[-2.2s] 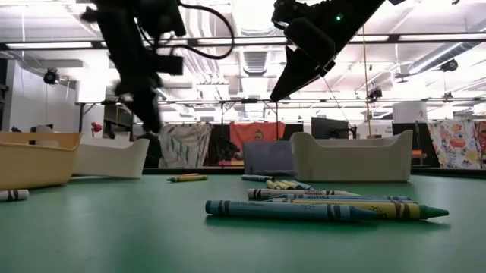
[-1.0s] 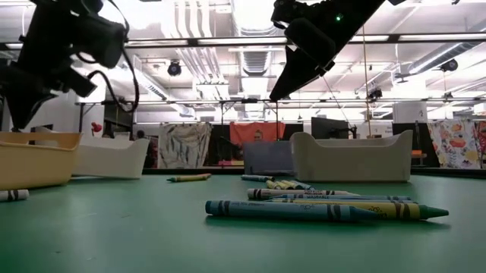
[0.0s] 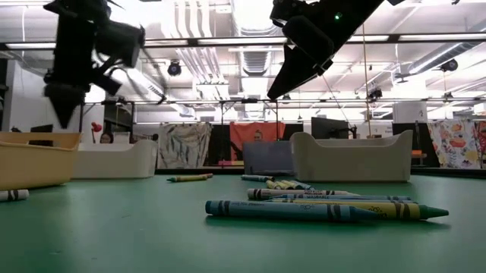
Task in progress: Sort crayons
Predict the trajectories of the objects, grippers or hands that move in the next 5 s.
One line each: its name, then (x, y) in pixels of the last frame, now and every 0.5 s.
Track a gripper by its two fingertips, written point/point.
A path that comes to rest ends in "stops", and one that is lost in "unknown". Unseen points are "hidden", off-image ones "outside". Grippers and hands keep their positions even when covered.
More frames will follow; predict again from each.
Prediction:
green crayon with yellow wrapper: (187, 179) (187, 179) (187, 179) (187, 179) (187, 179) (187, 179) (211, 102) (213, 18) (233, 18) (235, 24) (293, 89)
robot's left gripper: (64, 126)/(64, 126) (163, 102)/(163, 102) (195, 130)/(195, 130) (188, 166)/(191, 169) (183, 179)/(186, 183) (183, 180)/(183, 180) (213, 100)/(213, 100) (212, 18)/(212, 18) (233, 17)/(233, 17) (234, 25)/(234, 24) (230, 42)/(233, 33)
robot's right gripper: (271, 97)/(272, 98) (271, 98)/(272, 98) (295, 106)/(297, 106) (295, 102)/(296, 103) (292, 100)/(293, 101) (292, 100)/(293, 101) (267, 87)/(267, 88) outside/(245, 4) outside/(238, 2) outside (257, 52)/(258, 52)

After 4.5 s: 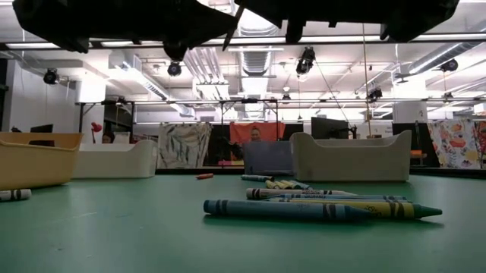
green crayon with yellow wrapper: (235, 24) (293, 89) (324, 124) hidden hidden hidden hidden hidden hidden hidden hidden
orange crayon: (205, 177) (205, 177) (205, 177) (205, 177) (205, 177) (205, 177) (206, 171) (212, 155) (214, 123) (123, 71) (33, 87)
robot's left gripper: (234, 25)/(234, 24) (230, 42)/(233, 33) (229, 66)/(234, 59) (225, 87)/(231, 79) (213, 134)/(221, 132) (204, 165)/(213, 167) (201, 177)/(209, 180) (208, 179)/(209, 179) (213, 122)/(213, 122) (143, 37)/(143, 37) (1, 88)/(1, 88)
robot's right gripper: outside (257, 52)/(258, 52) (336, 122)/(337, 122) (321, 116)/(325, 116) (299, 96)/(301, 95) (297, 98)/(300, 97) (293, 96)/(295, 97) (281, 56)/(282, 58) (283, 35)/(283, 38) (293, 54)/(293, 58) (297, 47)/(297, 52)

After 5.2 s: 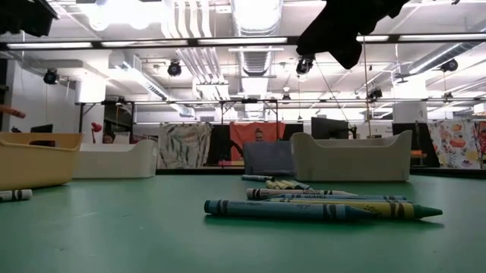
robot's left gripper: outside outside (44, 87)/(46, 88) (129, 41)/(129, 41) (162, 58)/(163, 59) (219, 50)/(220, 51) (243, 35)/(242, 34) (220, 21)/(218, 20) (199, 10)/(197, 9) (201, 16)/(199, 15) (202, 10)/(200, 8)
robot's right gripper: (298, 46)/(298, 51) (298, 46)/(298, 50) (297, 43)/(298, 48) (289, 50)/(291, 54) (299, 70)/(301, 72) (327, 64)/(328, 69) (477, 70)/(480, 75) outside outside outside outside

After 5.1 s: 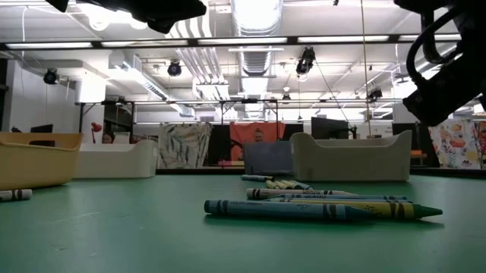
blue crayon: hidden hidden (418, 98) (272, 76) (172, 71) (155, 94) (145, 101) (136, 107) (136, 113) (135, 105) (141, 125)
robot's left gripper: (202, 10)/(200, 8) outside outside outside outside outside outside outside outside outside outside
robot's right gripper: outside outside (390, 98)/(390, 98) (210, 18)/(211, 18) (178, 56)/(178, 56) (159, 80)/(160, 80) (150, 96)/(150, 97) (140, 98)/(140, 98) (139, 97)/(139, 97) (137, 90)/(137, 91) (146, 109)/(146, 109)

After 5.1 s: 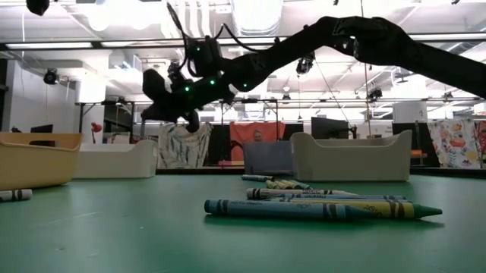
robot's left gripper: outside (97, 2)/outside (102, 6)/(104, 4) (122, 8)/(124, 6) (155, 34)/(157, 33) (165, 59)/(167, 58) (180, 41)/(181, 39) (175, 9)/(176, 7) (172, 3)/(172, 2) (174, 5)/(174, 4) (177, 10)/(178, 9)
robot's right gripper: (146, 113)/(147, 113) (146, 113)/(149, 115) (146, 87)/(151, 94) (190, 56)/(193, 60) (239, 54)/(241, 56) (277, 47)/(278, 49) outside outside outside outside outside

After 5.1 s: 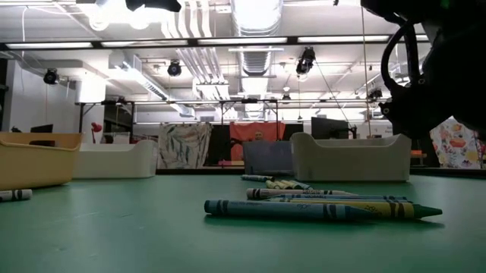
gray crayon: hidden hidden (291, 86) (267, 98) (286, 133) hidden hidden hidden hidden hidden hidden
robot's left gripper: (178, 11)/(178, 10) (178, 10)/(179, 9) (175, 7)/(176, 5) outside outside outside outside (166, 1)/outside (166, 1)/outside (163, 8)/(164, 6) (170, 19)/(170, 16)
robot's right gripper: outside outside (271, 72)/(271, 72) (267, 82)/(267, 82) (290, 121)/(290, 121) (280, 131)/(282, 131) (278, 133)/(280, 133) (277, 130)/(278, 130) (274, 123)/(278, 125) (244, 90)/(251, 97) (231, 65)/(236, 74)

